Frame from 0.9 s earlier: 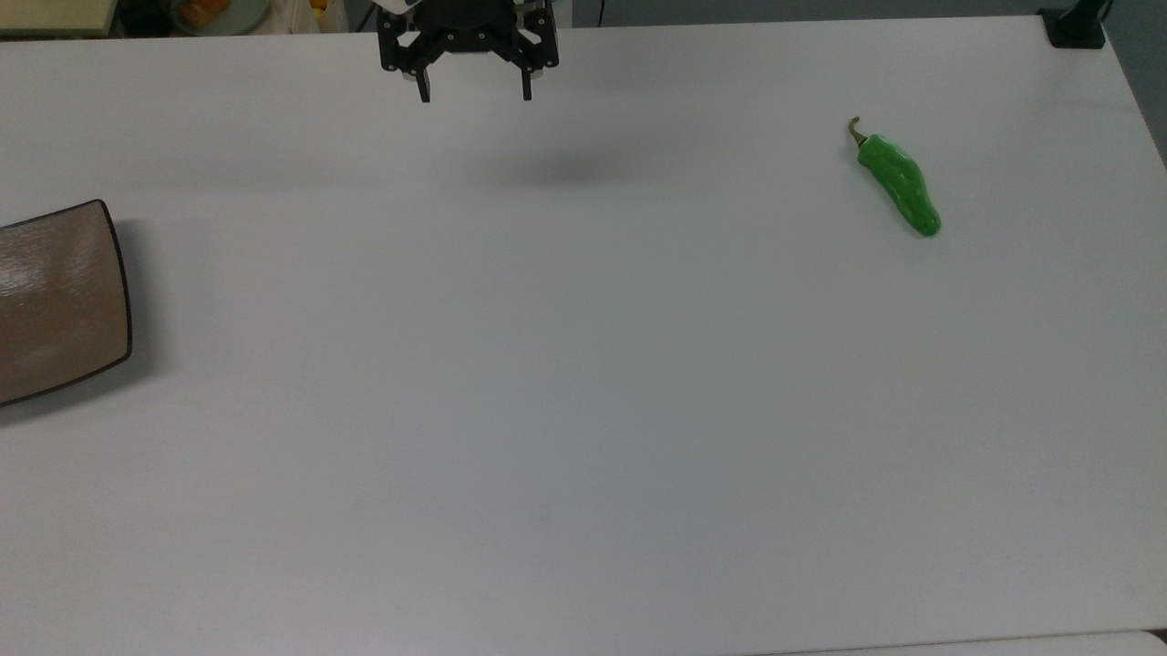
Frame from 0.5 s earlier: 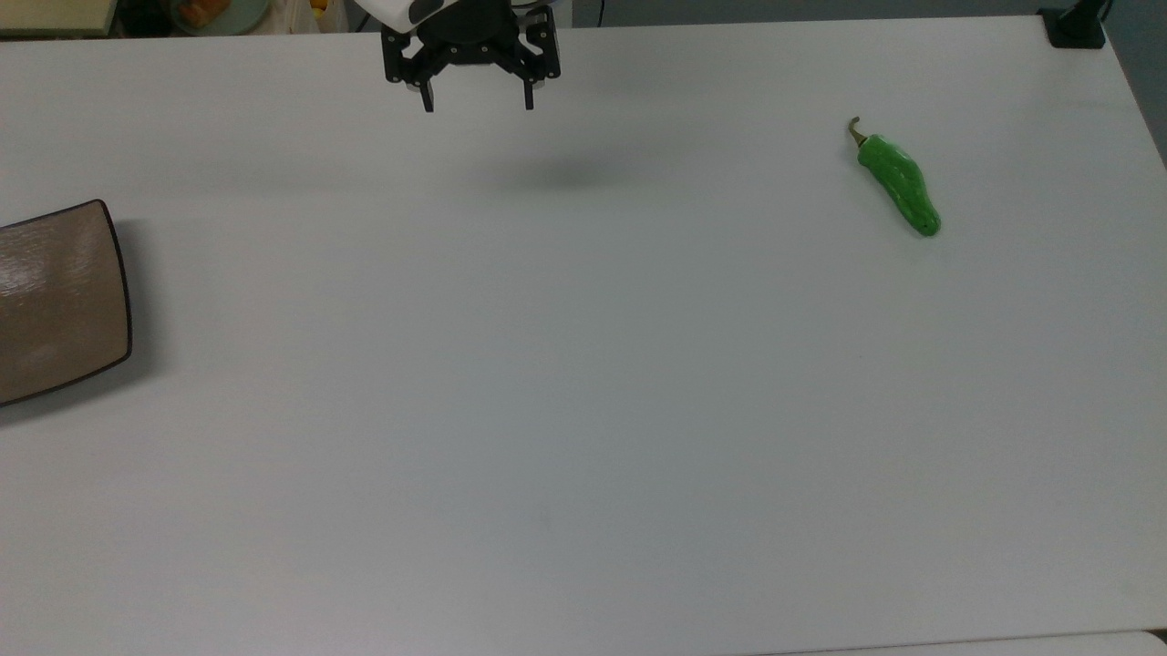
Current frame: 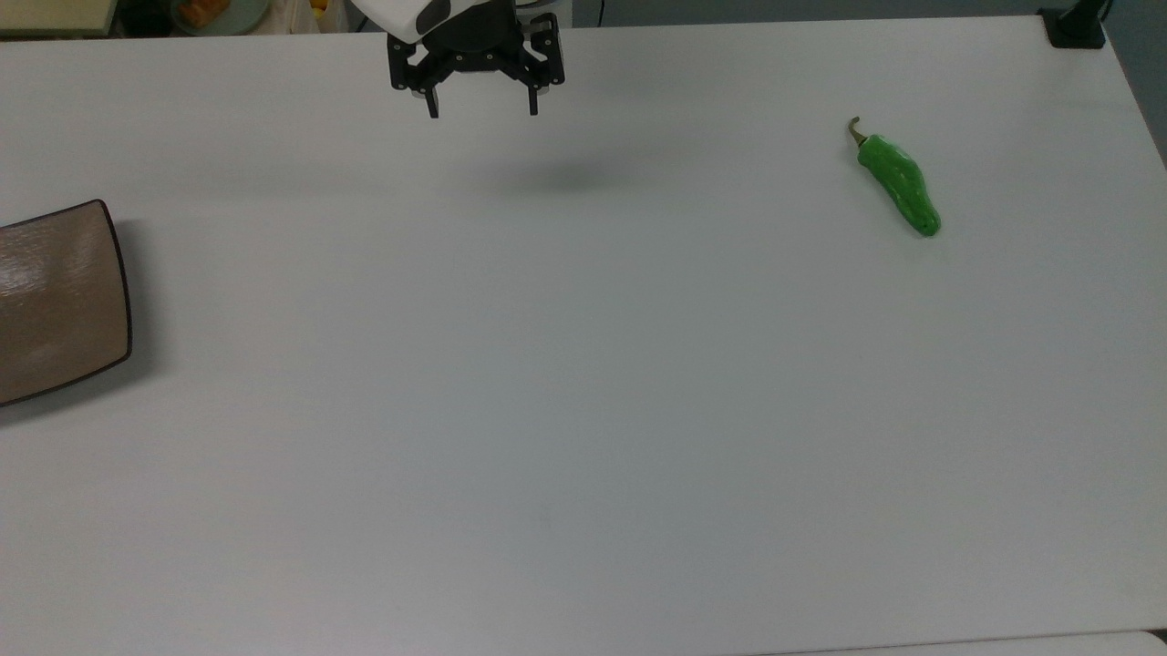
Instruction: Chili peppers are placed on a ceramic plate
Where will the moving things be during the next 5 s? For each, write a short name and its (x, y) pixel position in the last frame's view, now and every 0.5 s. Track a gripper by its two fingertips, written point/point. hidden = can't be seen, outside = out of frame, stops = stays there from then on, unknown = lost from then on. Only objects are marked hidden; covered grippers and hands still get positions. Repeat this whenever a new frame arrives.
green chili pepper: (899, 182) (899, 182) (899, 182) (899, 182) (899, 182) (899, 182) (900, 184) (895, 188) (754, 232) (553, 271) (352, 249)
gripper: (439, 112)/(528, 110) (531, 151)/(617, 138) (683, 180)/(760, 152) (809, 177)/(877, 141) (863, 168)/(928, 131) (870, 191)/(926, 161) (889, 187)/(911, 175) (891, 193)/(914, 181) (752, 235)/(776, 225) (540, 273)/(567, 263) (350, 254)/(381, 245)

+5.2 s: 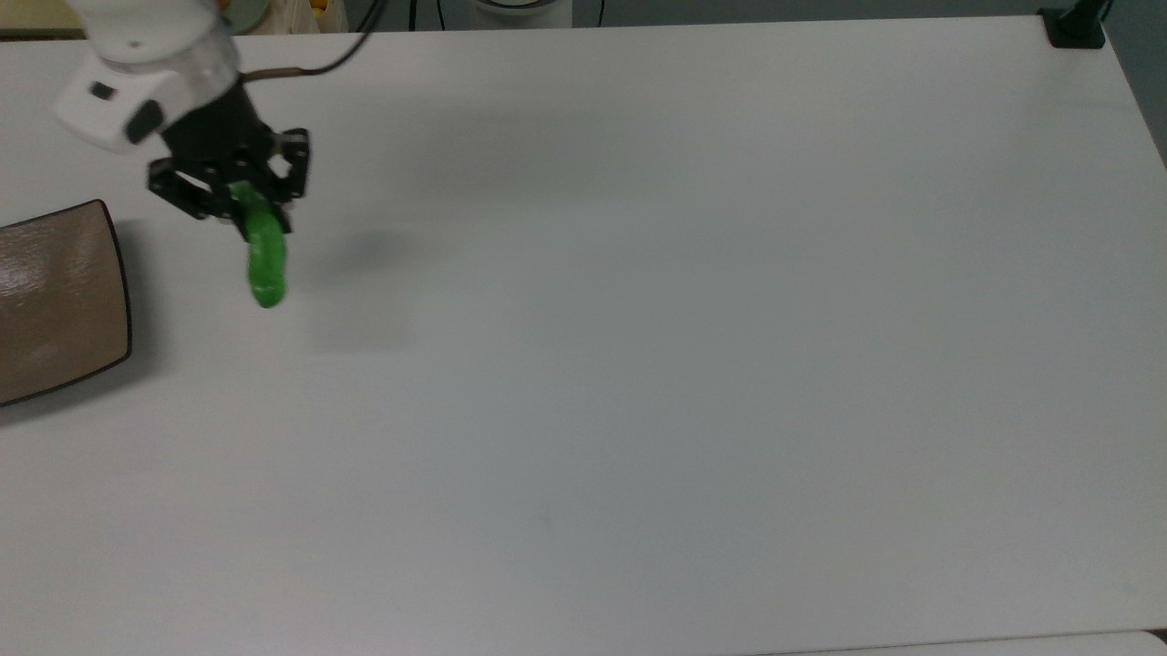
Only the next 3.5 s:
green chili pepper: (261, 239) (130, 238) (32, 267) (37, 317) (18, 319) stops
gripper: (255, 236)/(288, 229) (105, 225)/(138, 221) (7, 260)/(44, 261) outside/(68, 260) (76, 217)/(157, 204) (230, 179)/(311, 182) (380, 100)/(478, 110) (425, 93)/(521, 98)

